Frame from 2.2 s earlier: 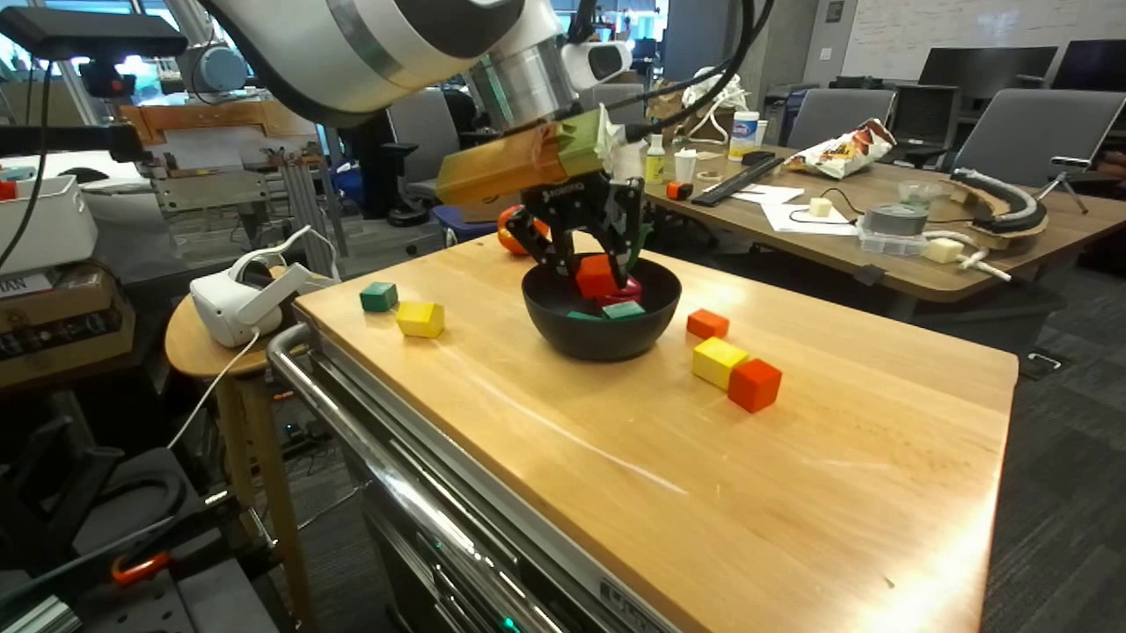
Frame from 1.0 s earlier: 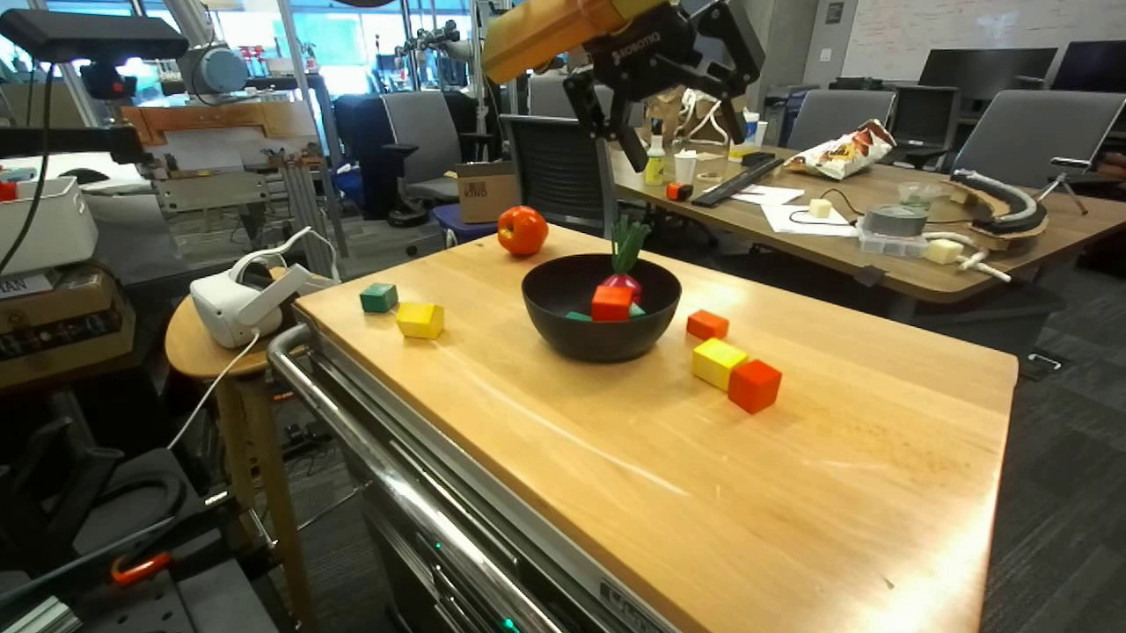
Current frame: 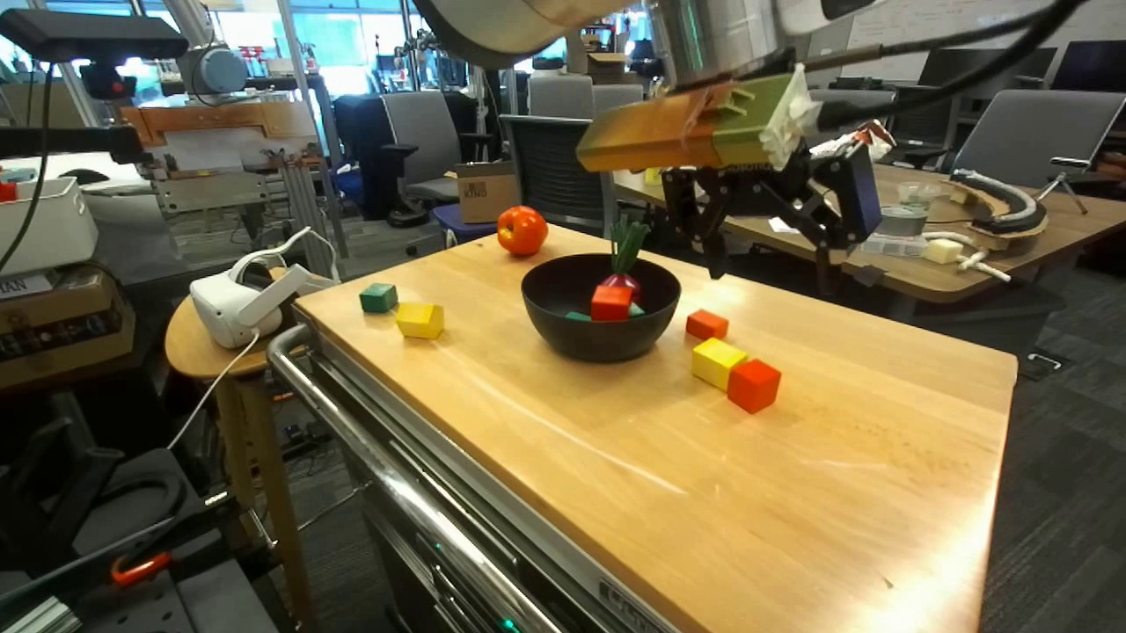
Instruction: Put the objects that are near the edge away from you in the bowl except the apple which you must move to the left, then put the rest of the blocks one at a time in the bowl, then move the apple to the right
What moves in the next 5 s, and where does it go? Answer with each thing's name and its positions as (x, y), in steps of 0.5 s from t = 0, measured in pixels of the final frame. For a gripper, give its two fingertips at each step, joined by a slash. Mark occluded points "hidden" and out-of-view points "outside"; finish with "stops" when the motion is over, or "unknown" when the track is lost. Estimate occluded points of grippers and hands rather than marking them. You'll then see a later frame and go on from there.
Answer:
red block: (755, 383) (755, 383) (755, 383) (755, 383) (761, 388) (766, 394) (773, 374) (782, 316) (747, 272) (645, 249) (569, 252)
yellow block: (720, 362) (720, 362) (720, 362) (721, 361) (721, 359) (709, 357) (697, 355) stops
gripper: (827, 287)/(724, 275) (805, 351)/(715, 320) (816, 397)/(727, 354) (836, 407)/(745, 360) (839, 414)/(747, 366) (829, 448)/(738, 397) (803, 445)/(738, 407) (809, 418)/(776, 404) (760, 224)/(726, 220) (608, 187)/(583, 183) (576, 269)/(553, 261)

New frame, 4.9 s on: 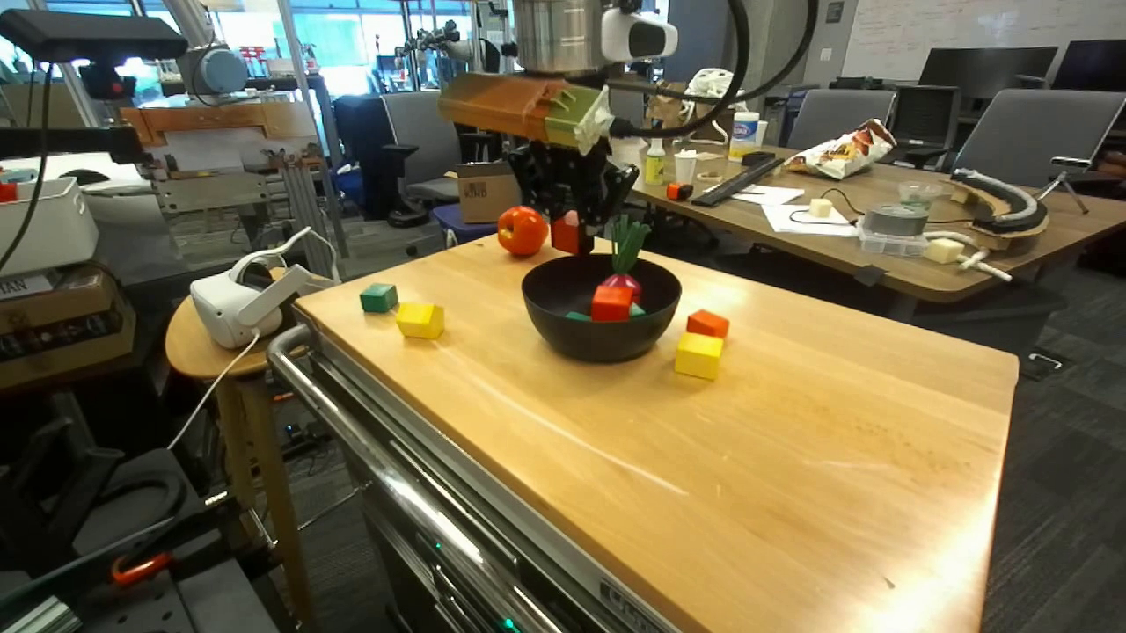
red block: (570, 232) (566, 303) (580, 306) (582, 306) (582, 306) (581, 306) (580, 300) stops
yellow block: (698, 355) (698, 355) (698, 355) (698, 355) (698, 355) (698, 355) (699, 356) (699, 360) (710, 332) (695, 240) (600, 241)
gripper: (584, 251)/(561, 244) (583, 280)/(548, 268) (689, 232)/(609, 215) (764, 302)/(676, 265) (768, 350)/(697, 296) (758, 375)/(696, 320) (738, 392)/(684, 339) (718, 383)/(690, 356) (738, 376)/(711, 354) (727, 249)/(699, 234) (618, 253)/(594, 240)

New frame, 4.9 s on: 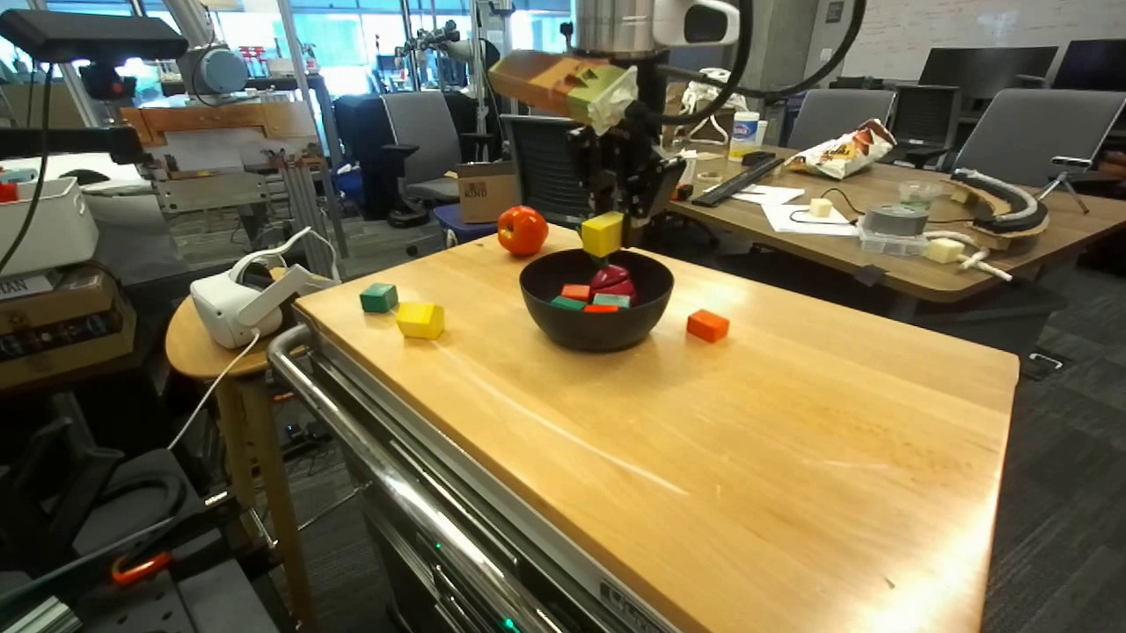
yellow block: (603, 234) (579, 288) stops
yellow block: (419, 318) (419, 318) (419, 318) (419, 318) (419, 318) (419, 318) (419, 318) (420, 319) (431, 312) (467, 270) (566, 199)
gripper: (629, 246)/(605, 233) (615, 246)/(562, 229) (623, 202)/(542, 193) (529, 248)/(458, 230) (434, 278)/(366, 261) (405, 305)/(337, 294) (424, 301)/(356, 304) (452, 311)/(386, 317) (450, 331)/(416, 331) (477, 279)/(446, 281) (603, 200)/(571, 217)

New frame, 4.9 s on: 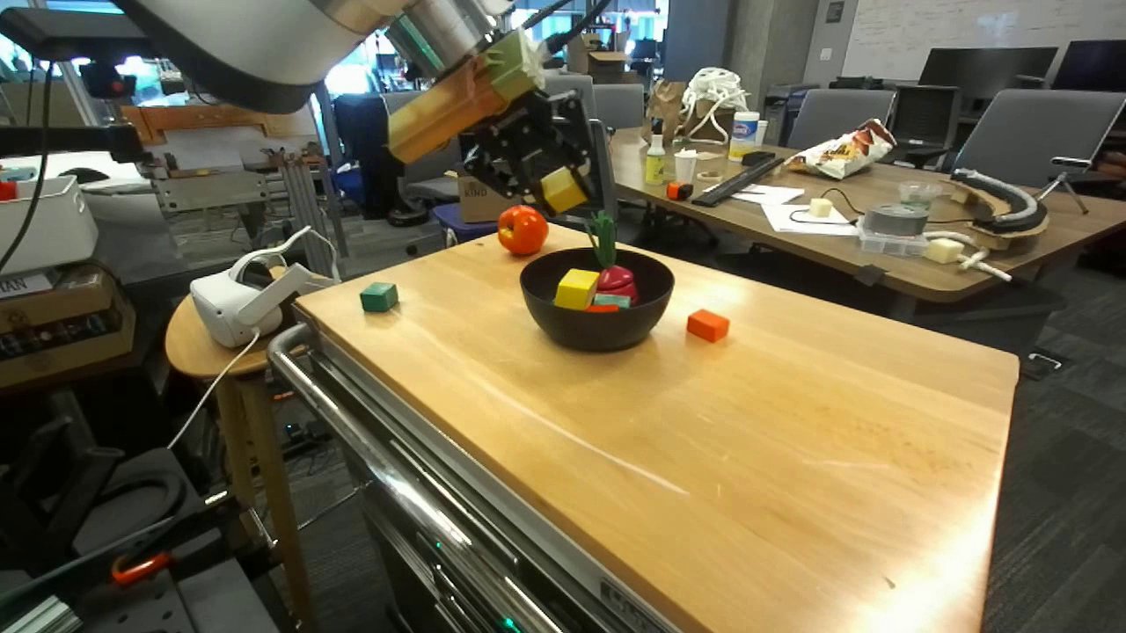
yellow block: (563, 190) (585, 254) (592, 266) (583, 265) (568, 264) stops
green cube: (378, 297) (378, 297) (378, 297) (378, 297) (378, 297) (378, 297) (378, 297) (378, 297) (374, 297) (370, 296) (439, 214)
gripper: (588, 196)/(555, 212) (610, 279)/(579, 287) (623, 268)/(571, 272) (555, 240)/(496, 239) (456, 203)/(389, 203) (429, 222)/(360, 222) (387, 250)/(316, 248) (383, 279)/(313, 278) (389, 297)/(331, 301) (385, 301)/(359, 304) (453, 223)/(427, 230)

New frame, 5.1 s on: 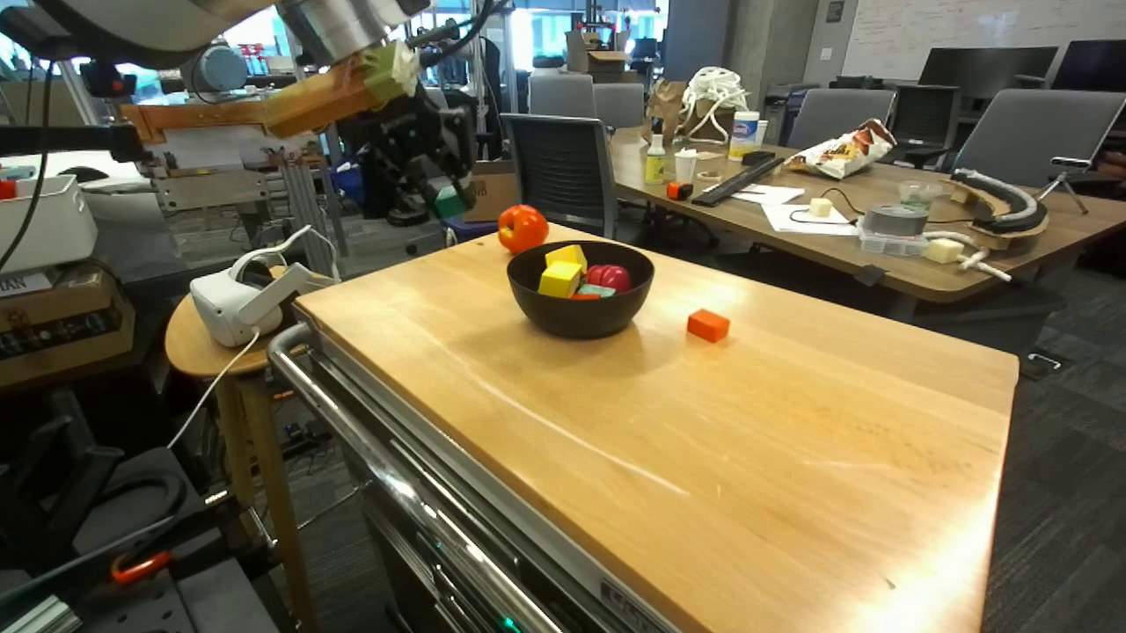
green cube: (449, 202) (531, 227) (579, 255) (584, 267) stops
gripper: (471, 206)/(444, 215) (567, 217)/(540, 230) (584, 251)/(555, 261) (603, 221)/(544, 241) (559, 219)/(501, 232) (642, 172)/(580, 182) (760, 204)/(689, 188) (746, 220)/(679, 200) (739, 275)/(683, 242) (746, 318)/(692, 282) (741, 349)/(689, 311)

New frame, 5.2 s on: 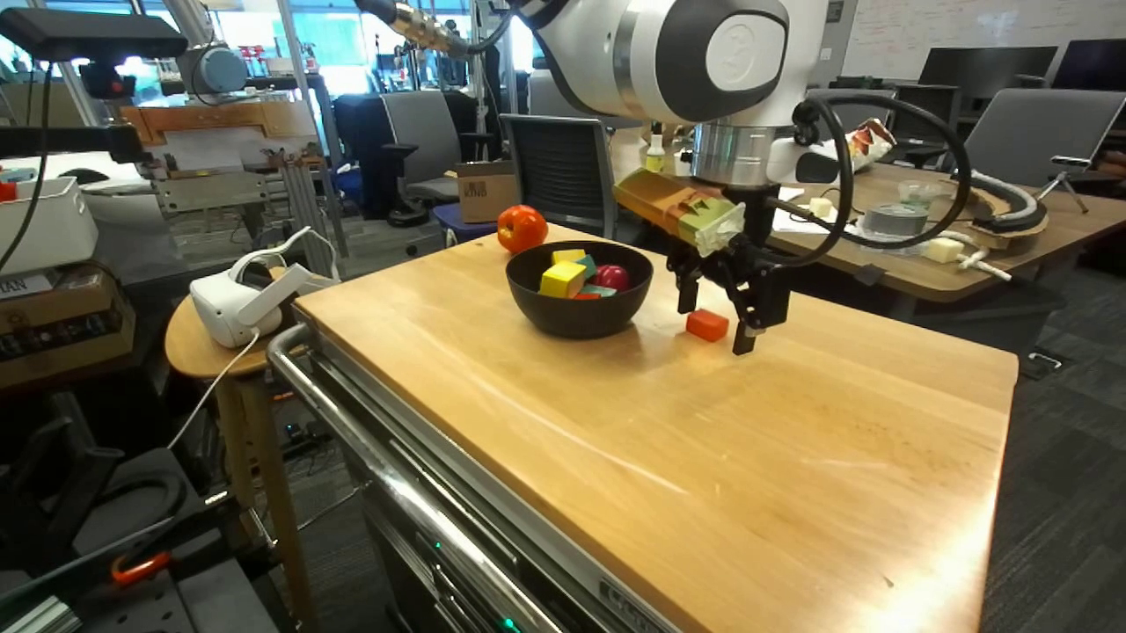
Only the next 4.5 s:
small orange-red block: (707, 325) (714, 330) (722, 278) (653, 226) (608, 238) (596, 265) stops
gripper: (739, 354)/(687, 316) (726, 352)/(700, 331) (738, 305)/(712, 291) (666, 217)/(639, 208) (610, 251)/(588, 239) (613, 251)/(568, 229) (615, 244)/(558, 221) (597, 197)/(540, 179) (549, 199)/(498, 180) (548, 221)/(498, 200)

